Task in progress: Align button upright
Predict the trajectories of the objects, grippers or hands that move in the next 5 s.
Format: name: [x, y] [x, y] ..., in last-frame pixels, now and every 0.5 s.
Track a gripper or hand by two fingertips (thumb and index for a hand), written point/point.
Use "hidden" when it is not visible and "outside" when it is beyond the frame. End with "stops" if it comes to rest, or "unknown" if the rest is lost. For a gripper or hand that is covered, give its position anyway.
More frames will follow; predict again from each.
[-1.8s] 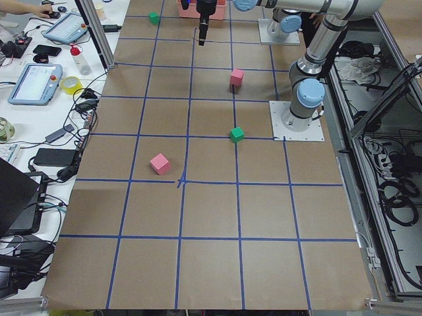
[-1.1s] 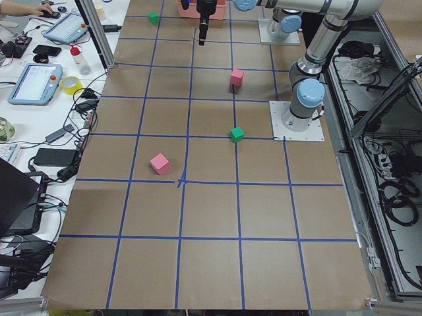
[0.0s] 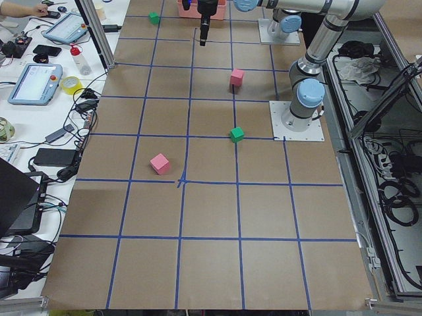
robot's right gripper: outside outside outside outside [200, 5]/outside [205, 8]/[209, 1] [207, 11]/[211, 4] [208, 11]/[211, 5] [208, 7]/[209, 4] outside outside

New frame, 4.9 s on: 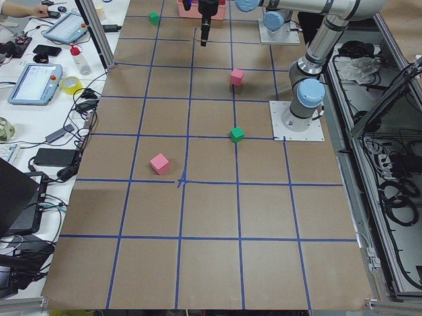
yellow-capped black push button: hidden hidden hidden [180, 35] [181, 46] [183, 57] [183, 63] [183, 65] [183, 67] stops
robot's right gripper: outside [194, 1]/outside [189, 22]/[189, 18] [187, 40]/[188, 36] [190, 53]/[190, 50] [191, 62]/[191, 58] [190, 66]/[190, 62] [190, 68]/[191, 64] stops

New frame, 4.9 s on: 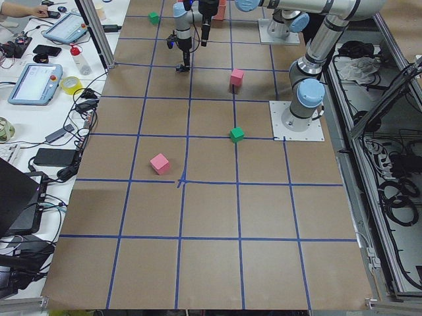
robot's left gripper: [204, 47]/[205, 34] [204, 47]/[205, 34] [206, 51]/[206, 38] [207, 54]/[205, 41] [204, 62]/[203, 50] [198, 67]/[197, 55] [193, 71]/[192, 60] [191, 74]/[191, 63] [189, 73]/[190, 62] [188, 72]/[189, 64] [186, 66]/[186, 61]
robot's right gripper: [190, 70]/[190, 66] [188, 70]/[189, 64] [189, 62]/[189, 55] [195, 48]/[196, 40] [200, 20]/[201, 13] [203, 4]/outside outside outside stops

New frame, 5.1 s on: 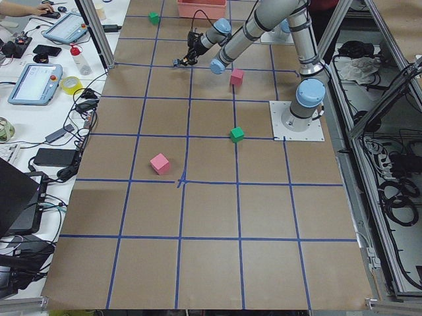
yellow-capped black push button: [180, 63] hidden hidden hidden hidden hidden hidden [196, 61] stops
human hand on the left: [47, 13]/[54, 13] [47, 13]/[54, 12] [47, 12]/[55, 12] [47, 12]/[55, 11] [46, 11]/[52, 12] [43, 16]/[49, 18] [41, 24]/[45, 26] [39, 31]/[42, 33] outside outside outside
robot's left gripper: [185, 65]/[185, 60] [192, 60]/[190, 55] [199, 53]/[196, 47] [200, 54]/[196, 48] [201, 56]/[197, 51] [202, 58]/[196, 51] [200, 57]/[192, 46] [205, 50]/[203, 37] [208, 43]/[209, 31] [204, 40]/[204, 28] [204, 41]/[205, 29]

